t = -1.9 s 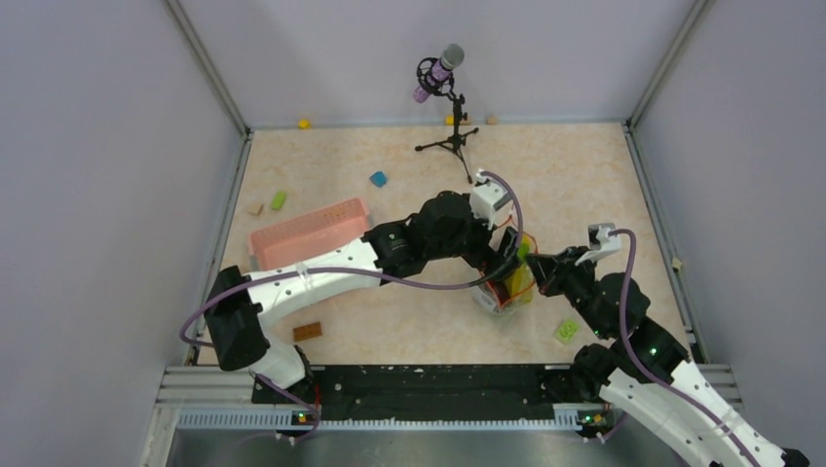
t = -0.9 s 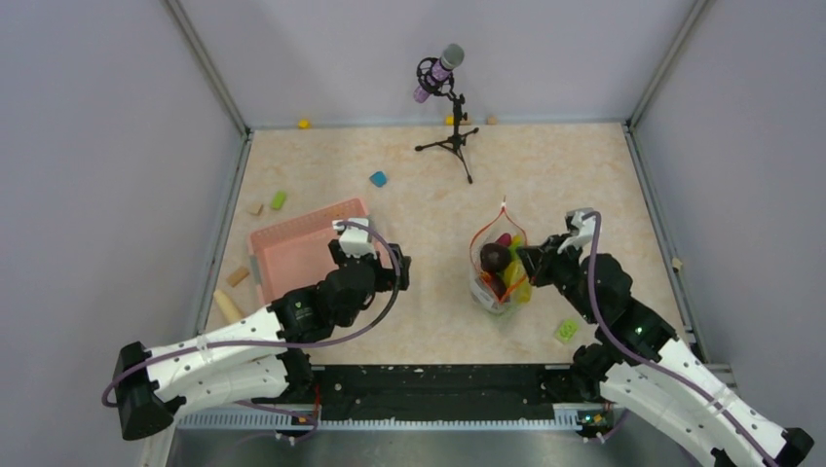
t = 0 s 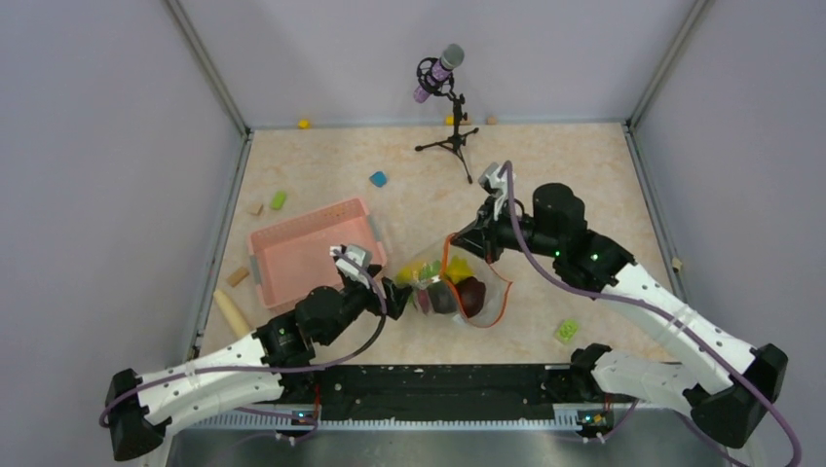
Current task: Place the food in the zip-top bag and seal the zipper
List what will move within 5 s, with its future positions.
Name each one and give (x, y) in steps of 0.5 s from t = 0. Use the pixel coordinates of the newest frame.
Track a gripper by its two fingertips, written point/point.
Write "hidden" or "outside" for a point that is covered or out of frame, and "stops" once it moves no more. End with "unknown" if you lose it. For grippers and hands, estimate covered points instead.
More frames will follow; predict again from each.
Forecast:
left gripper: (410, 289)/(398, 316) (422, 296)/(403, 323) (404, 268)/(420, 301) (428, 279)/(425, 287) (426, 278)/(423, 285) (423, 274)/(420, 280) (422, 278)/(419, 284) (420, 286)/(418, 291) (415, 296)/(413, 301) stops
right gripper: (450, 237)/(453, 243) (442, 239)/(445, 245) (440, 240)/(442, 246) (439, 243)/(442, 248) (443, 245)/(445, 252) (460, 239)/(453, 266) (443, 252)/(453, 287) (418, 273)/(432, 310) (417, 274)/(432, 310) (413, 277)/(426, 307) (412, 276)/(420, 303)

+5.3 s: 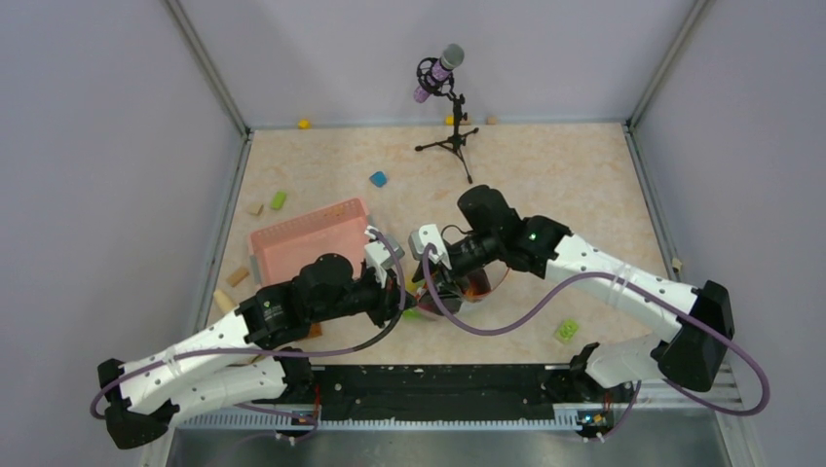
clear zip-top bag with orange zipper: (454, 280) (452, 283) (450, 287) (447, 291) (446, 293) (442, 292) (443, 293) (446, 295) (449, 298) (446, 306) (444, 310)
dark purple round fruit: (445, 297) (445, 297) (445, 298) (443, 298) (441, 298) (438, 298) (440, 300) (445, 304) (444, 308) (441, 315) (438, 318)
left gripper: (417, 299)/(414, 304) (413, 294)/(412, 299) (410, 289)/(409, 293) (407, 284)/(405, 288) (402, 281)/(401, 285) (398, 276)/(397, 280) (396, 273)/(394, 278) (409, 287)/(388, 312) (422, 295)/(424, 317) (423, 292)/(424, 305) (423, 289)/(421, 296)
right gripper: (413, 280)/(419, 302) (414, 283)/(418, 297) (414, 285)/(417, 292) (416, 280)/(417, 287) (416, 277)/(417, 283) (414, 273)/(416, 279) (424, 273)/(425, 278) (433, 277)/(434, 282) stops

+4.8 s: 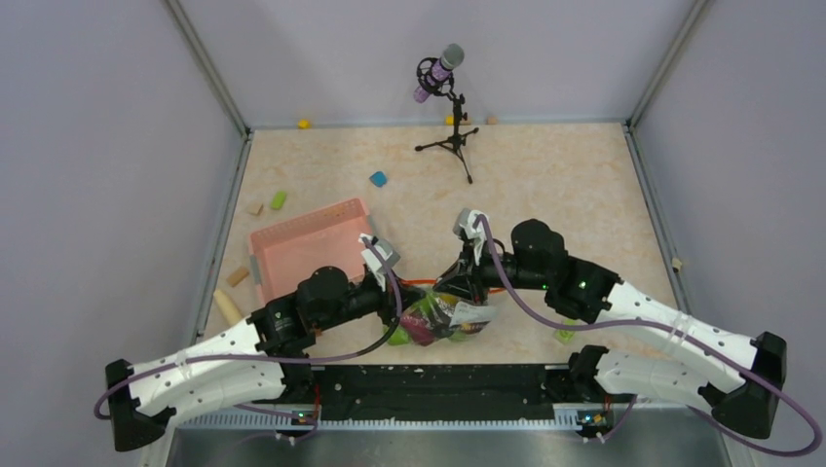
clear zip-top bag with orange zipper: (444, 311) (443, 308) (440, 306) (437, 304) (433, 301) (431, 300) (429, 299) (426, 298) (419, 296) (408, 294) (405, 293)
dark purple round fruit: (439, 319) (436, 316) (432, 312) (428, 310) (423, 308) (419, 306) (417, 305) (413, 304) (406, 301) (395, 299) (391, 298)
left gripper: (423, 290)/(421, 297) (422, 287)/(420, 294) (419, 282)/(417, 289) (415, 279)/(412, 286) (411, 276)/(408, 282) (407, 273)/(404, 280) (403, 271)/(400, 278) (397, 269)/(395, 276) (389, 268)/(386, 274) (376, 266)/(374, 272) (373, 265)/(371, 271)

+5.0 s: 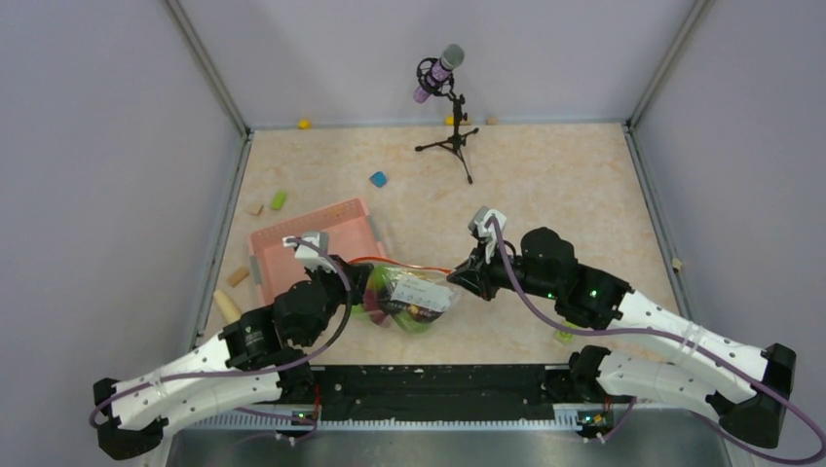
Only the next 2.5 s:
left gripper: (373, 264)/(370, 271) (356, 263)/(353, 270) (355, 263)/(353, 270) (373, 264)/(370, 270) (379, 259)/(381, 274) (368, 244)/(381, 282)
right gripper: (447, 275)/(448, 280) (448, 275)/(450, 280) (447, 282)/(459, 293) (450, 282)/(476, 305) (477, 257)/(491, 285) (514, 242)/(513, 273)

